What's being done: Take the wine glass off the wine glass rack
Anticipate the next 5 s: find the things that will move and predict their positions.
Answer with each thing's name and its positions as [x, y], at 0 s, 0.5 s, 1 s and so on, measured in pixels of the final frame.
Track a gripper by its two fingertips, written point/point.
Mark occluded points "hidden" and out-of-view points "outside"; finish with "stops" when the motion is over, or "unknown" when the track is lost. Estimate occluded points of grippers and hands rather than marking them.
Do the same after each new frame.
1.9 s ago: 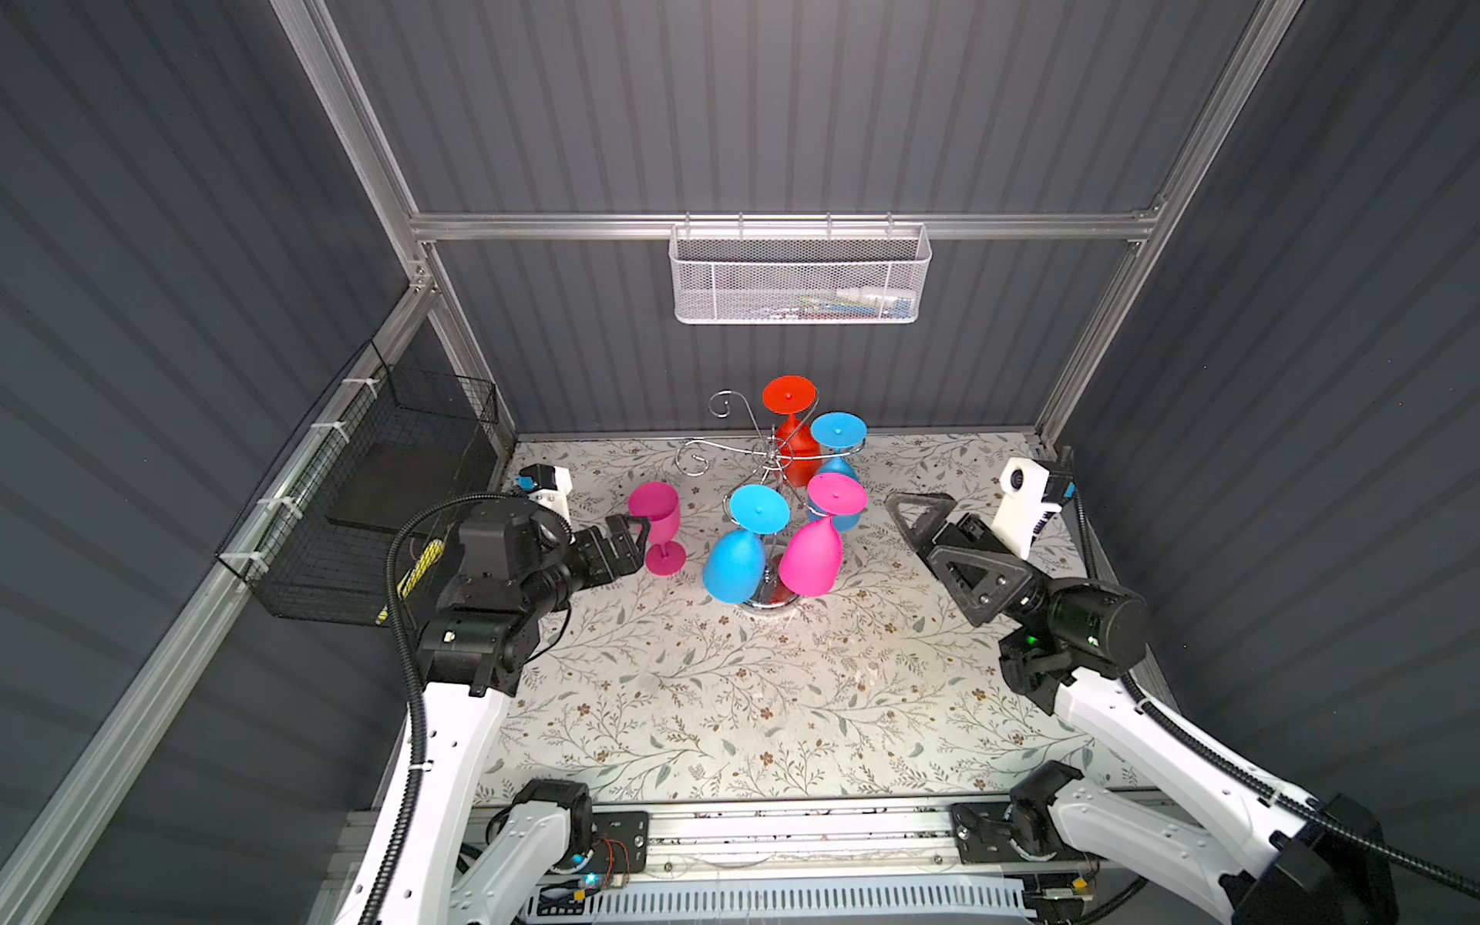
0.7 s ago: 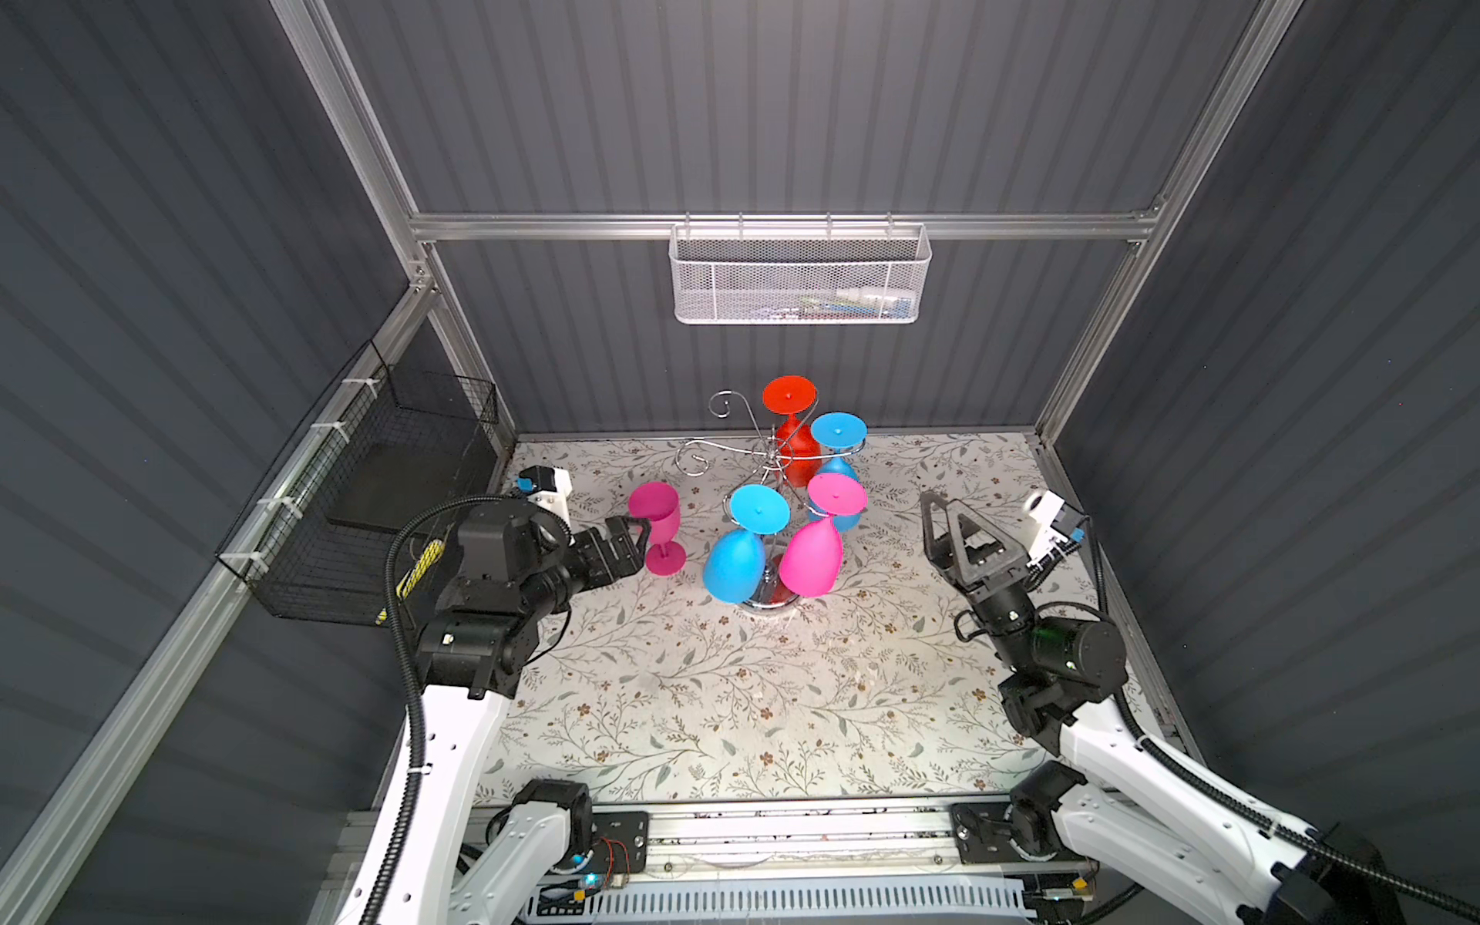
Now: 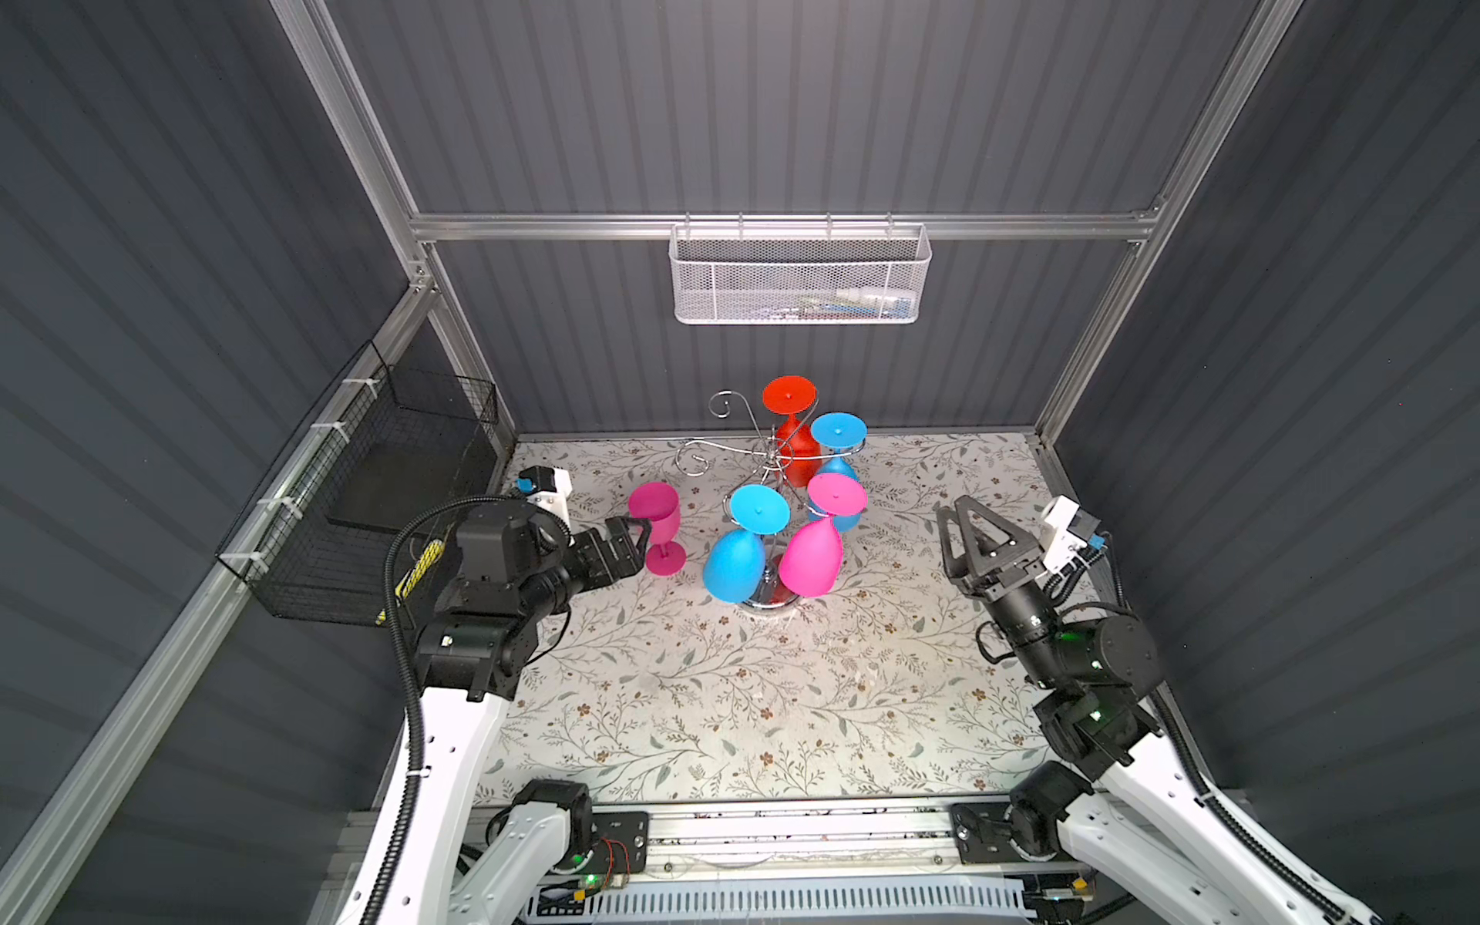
robot's left gripper: [592, 541]/[647, 524] [592, 541]/[647, 525] [592, 542]/[647, 525] [592, 542]/[647, 526] [595, 548]/[649, 529] [633, 534]/[667, 509] [648, 530]/[670, 501] [666, 530]/[682, 501] [677, 531]/[698, 503] stops
robot's right gripper: [961, 505]/[942, 508] [927, 503]/[909, 501] [902, 521]/[888, 496] [897, 541]/[905, 494] [874, 543]/[899, 500] [876, 534]/[906, 506] [882, 526]/[914, 518] [887, 523]/[917, 523] [891, 465]/[907, 482] [887, 407]/[890, 430] [872, 410]/[874, 428]

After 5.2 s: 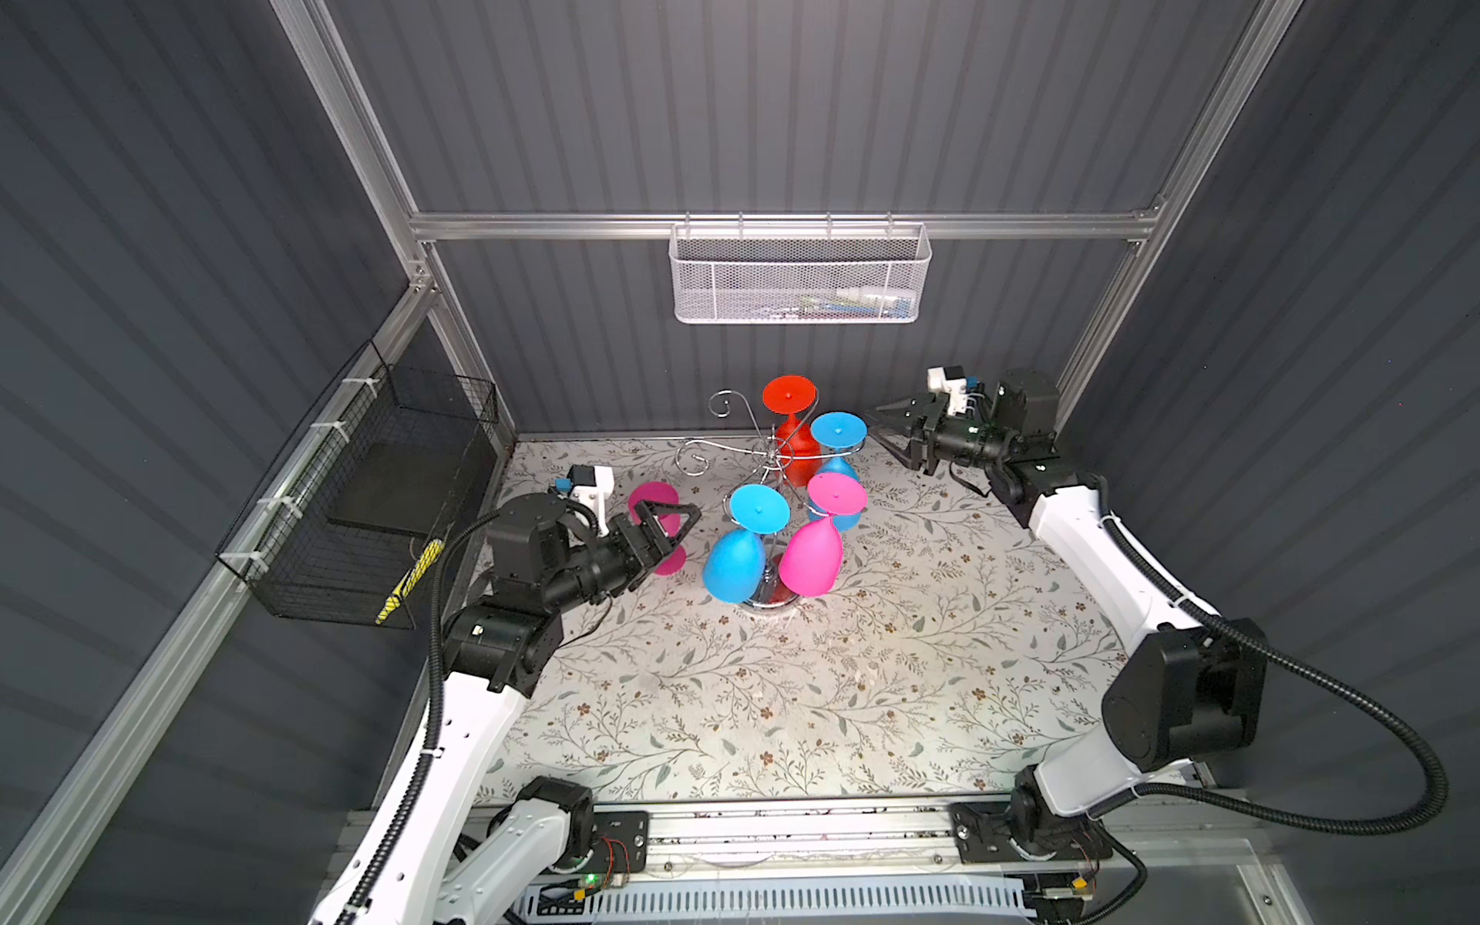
robot's right gripper: [870, 411]/[871, 429] [862, 409]/[863, 422] [855, 414]/[855, 421] [852, 419]/[853, 420] [849, 413]/[849, 413] [857, 408]/[857, 409] [868, 419]/[868, 420] [869, 428]/[869, 428] [855, 430]/[855, 431] [853, 408]/[853, 409] [851, 395]/[851, 396]

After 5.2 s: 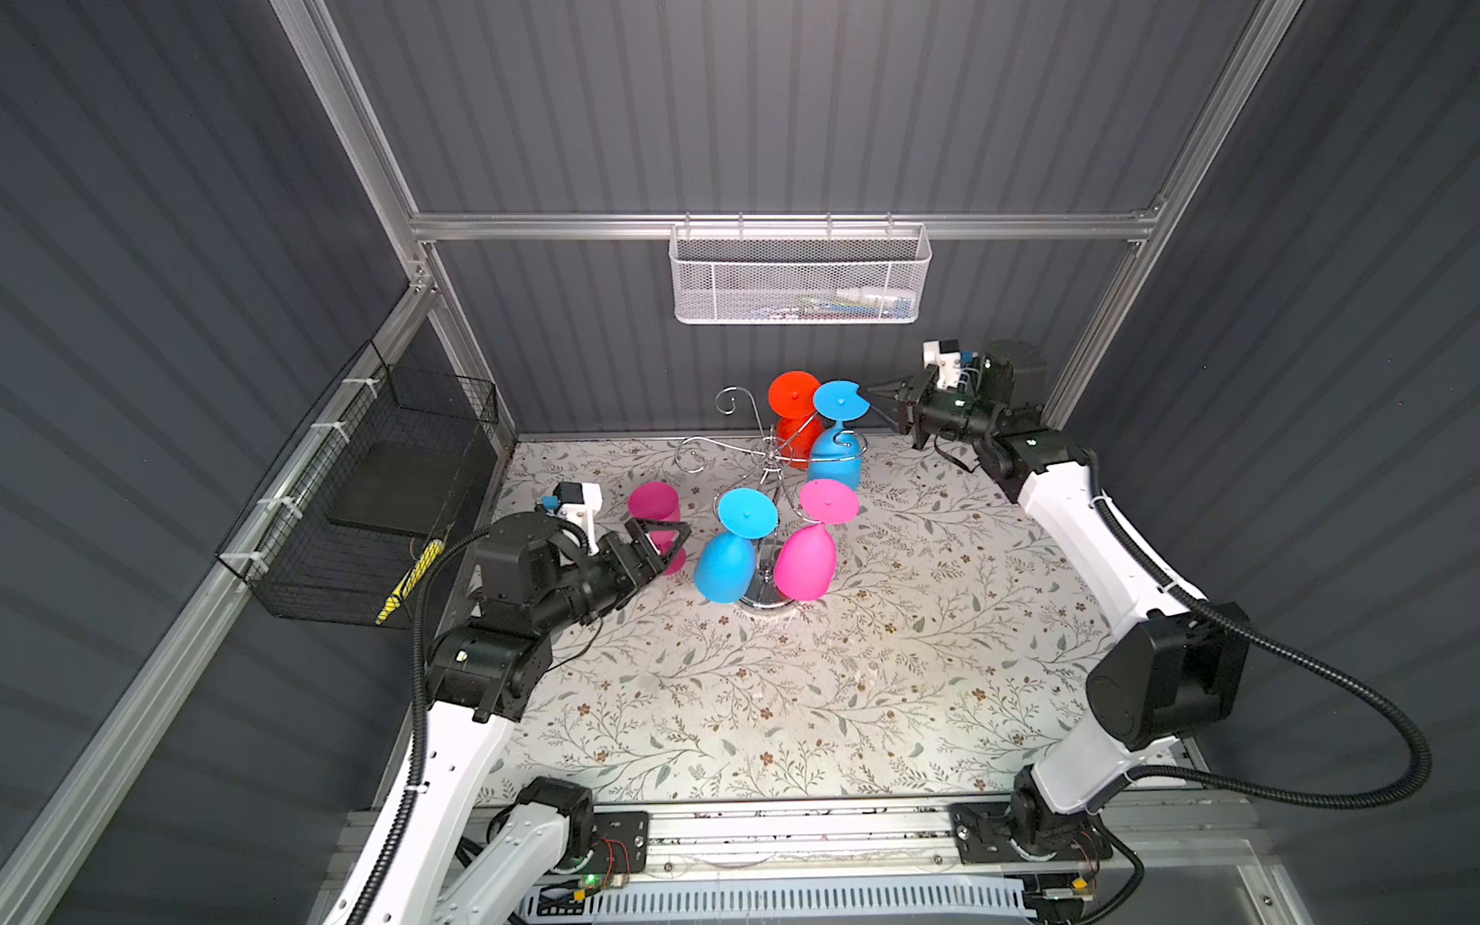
blue wine glass: [837, 442] [878, 444] [913, 414] [874, 423] [839, 442] [837, 442] [833, 434] [815, 426] [788, 409] [821, 442] [827, 451]
robot's left gripper: [657, 556]/[687, 529] [656, 552]/[688, 524] [674, 474]/[698, 446] [786, 462]/[802, 435] [853, 491]/[867, 474] [860, 485]/[866, 479] [863, 489]/[865, 487] [838, 481]/[843, 481] [768, 443]/[774, 447] stops
robot's right gripper: [861, 391]/[861, 392] [903, 395]/[903, 396] [948, 387]/[948, 387] [906, 467]/[907, 465] [866, 509]/[867, 507] [858, 517]/[858, 515] [856, 524]/[859, 510] [863, 543]/[897, 455] [895, 417]/[925, 391] [848, 438]/[859, 440] [852, 449]/[857, 452]

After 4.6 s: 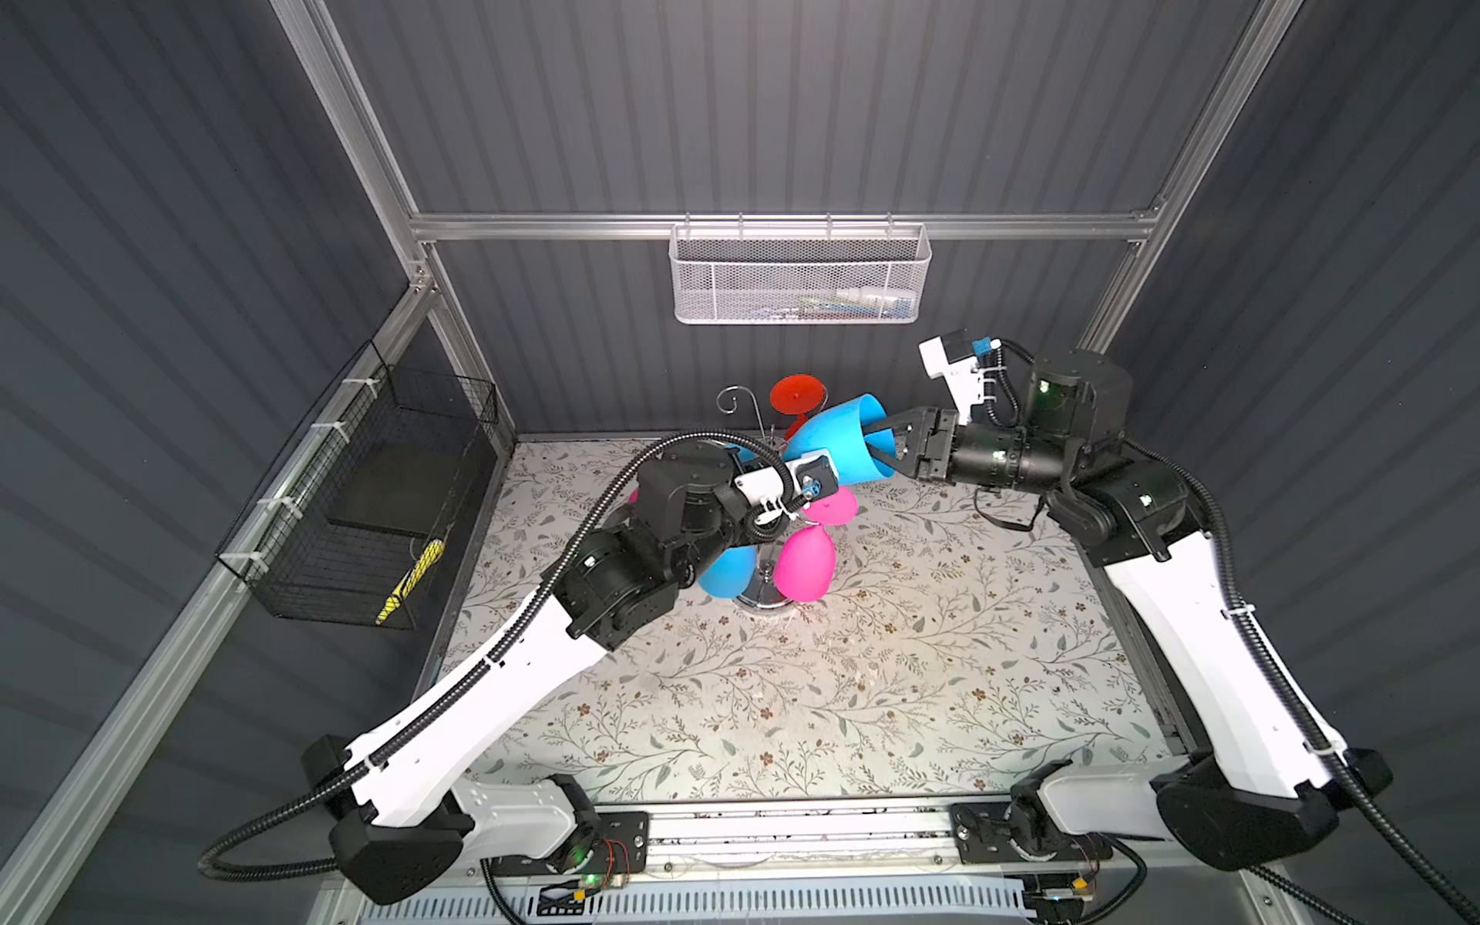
blue wine glass: [828, 449] [826, 451] [837, 437] [852, 432] [880, 467] [908, 502] [911, 517] [909, 527] [906, 536] stops
robot's left gripper: [776, 456]/[779, 462] [772, 451]/[774, 458] [763, 429]/[783, 483] [718, 421]/[766, 490] [681, 443]/[744, 507] [670, 461]/[736, 522] [668, 471]/[734, 530] [669, 476]/[734, 535] [669, 476]/[734, 535] [667, 476]/[733, 533] [650, 471]/[723, 518]
robot's right gripper: [850, 440]/[858, 443] [856, 450]/[859, 451] [862, 455]/[862, 455] [925, 399]/[926, 399] [990, 395]/[992, 395] [940, 486]/[941, 486] [931, 505]/[932, 505] [929, 511]/[930, 511] [926, 519]/[929, 519] [917, 518]/[941, 516] [914, 388]/[942, 389]

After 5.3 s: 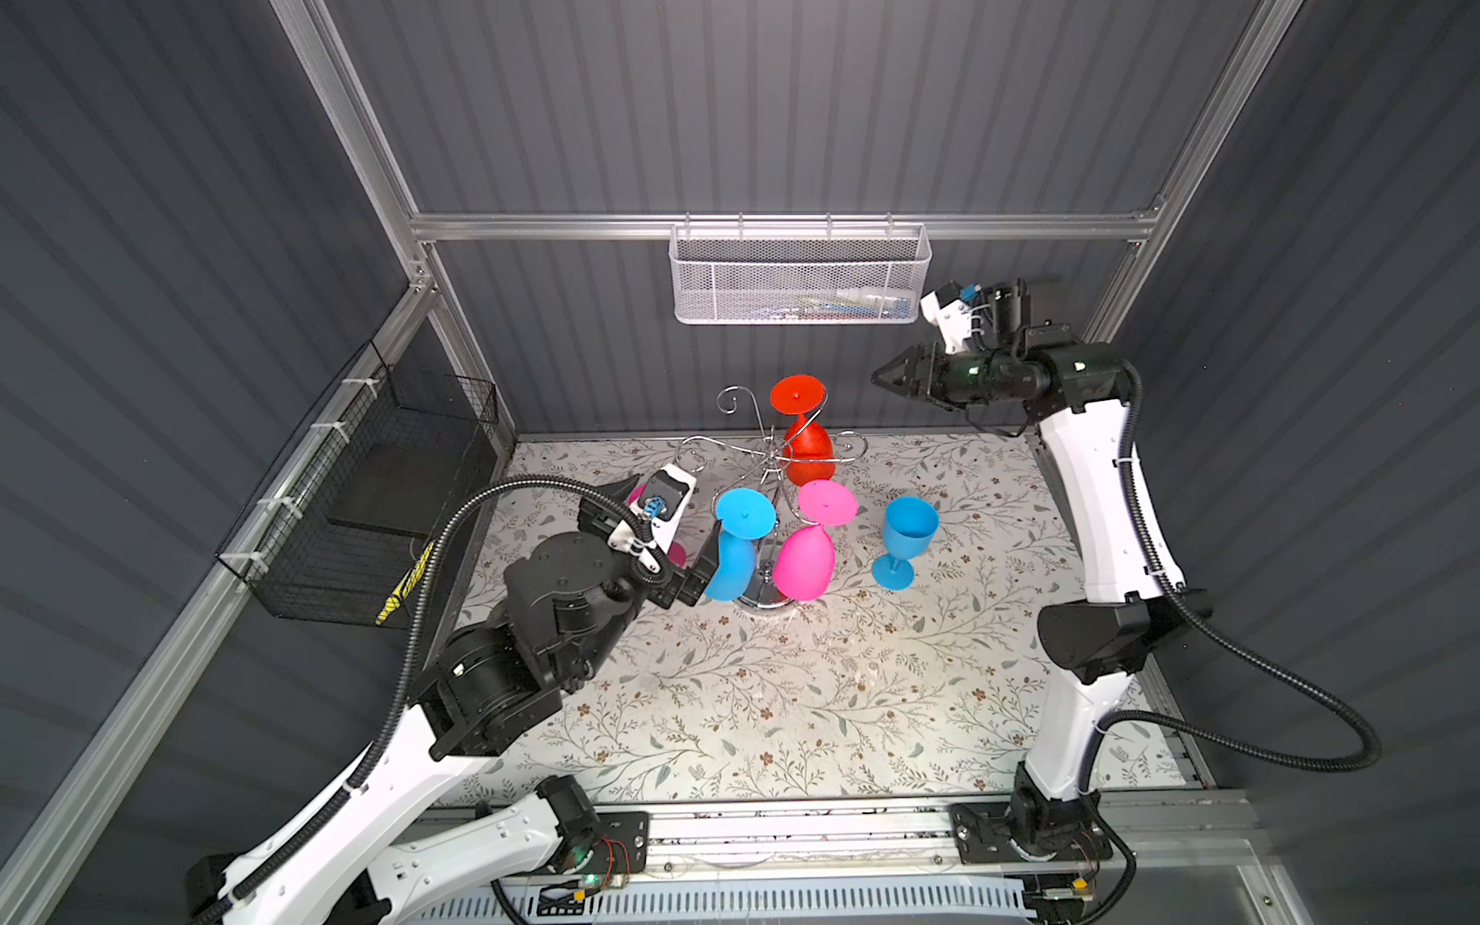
robot's left gripper: [641, 480]/[716, 524] [654, 475]/[729, 513] [660, 356]/[718, 361] [724, 357]/[748, 345] [746, 362]/[767, 354] [776, 372]/[793, 371] [767, 374]/[789, 375] [782, 381]/[799, 383] [773, 388]/[795, 390] stops
robot's right gripper: [873, 378]/[889, 384] [858, 373]/[869, 381] [899, 404]/[911, 413] [944, 442]/[954, 448] [942, 462]/[951, 469] [944, 466]/[953, 472] stops

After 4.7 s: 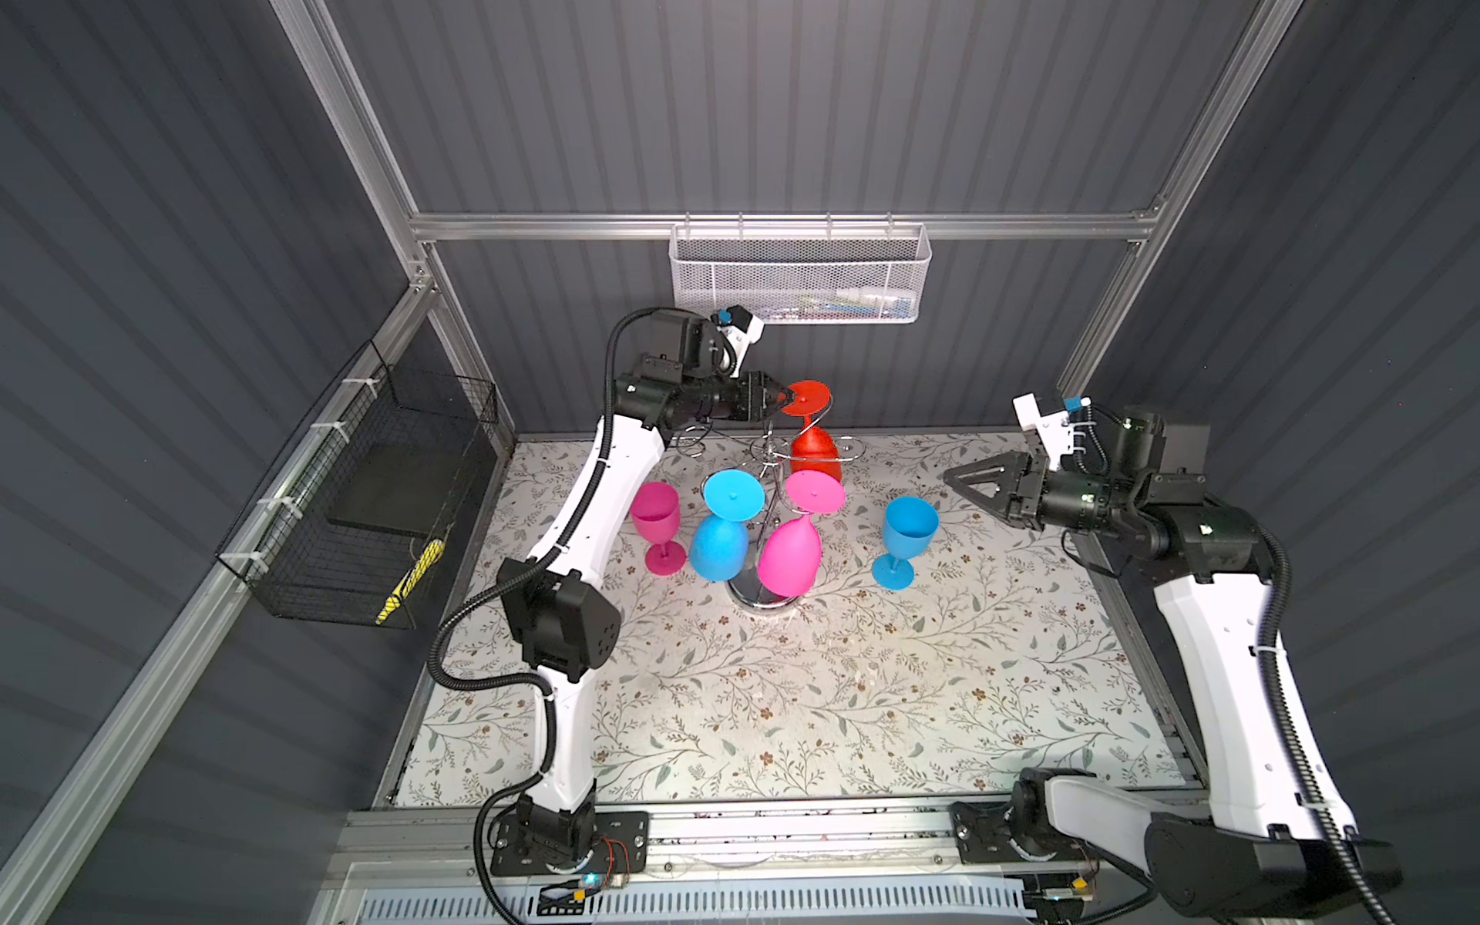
red wine glass: [812, 435] [813, 435] [814, 435] [814, 435] [816, 437] [821, 442] [812, 437] [813, 429] [805, 415] [801, 406] [806, 402]
robot's left gripper: [779, 395]/[792, 396] [782, 394]/[789, 394] [787, 386]/[787, 386] [774, 385]/[796, 382] [779, 389]/[798, 386] [787, 402]/[802, 399] [787, 406]/[803, 402] [797, 404]/[802, 402] [799, 395]/[800, 395] [800, 388]/[800, 387] [804, 378]/[804, 377]

